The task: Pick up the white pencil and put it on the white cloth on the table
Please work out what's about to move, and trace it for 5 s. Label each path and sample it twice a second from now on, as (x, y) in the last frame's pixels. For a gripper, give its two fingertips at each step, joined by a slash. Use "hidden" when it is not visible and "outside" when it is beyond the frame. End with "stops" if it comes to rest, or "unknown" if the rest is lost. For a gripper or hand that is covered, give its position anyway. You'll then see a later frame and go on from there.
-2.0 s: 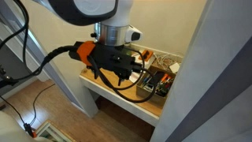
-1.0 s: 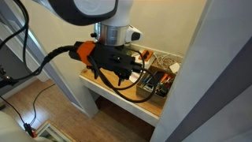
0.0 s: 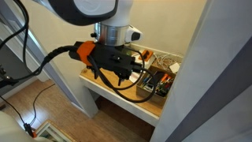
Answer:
gripper: (120, 85)/(99, 78) (120, 85)/(99, 78) (122, 69)/(103, 65) (120, 57)/(106, 54) (128, 62)/(118, 57) (134, 62)/(124, 58) (138, 63)/(127, 59) (148, 67)/(137, 61) (155, 66)/(144, 61) (165, 71)/(154, 65) (167, 78)/(157, 71)

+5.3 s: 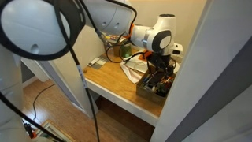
white pencil: (162, 84) (162, 84) (162, 84) (162, 84) (161, 84) (162, 82) (162, 80) (153, 70) (143, 61) (139, 61) (132, 59)
gripper: (167, 79)/(158, 71) (166, 83)/(159, 75) (168, 84)/(163, 76) (169, 85)/(165, 79) (167, 85)/(165, 81) (167, 85)/(166, 83) (169, 81)/(168, 79) (164, 69)/(163, 67) (148, 57)/(147, 55) (143, 56)/(141, 55) (137, 55)/(135, 54)

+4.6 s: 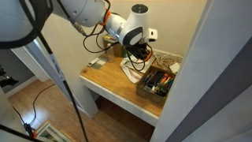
white pencil: (138, 61) (131, 58) (124, 58) (124, 59) (129, 60) (130, 60) stops
gripper: (143, 56)/(141, 55) (133, 54)/(131, 52) (123, 54)/(121, 53) (123, 54)/(121, 53) (130, 55)/(129, 54) (131, 58)/(130, 57) (132, 59)/(131, 58) (133, 61)/(131, 59) (137, 55)/(130, 52) (141, 55)/(132, 51) (139, 53)/(130, 49)

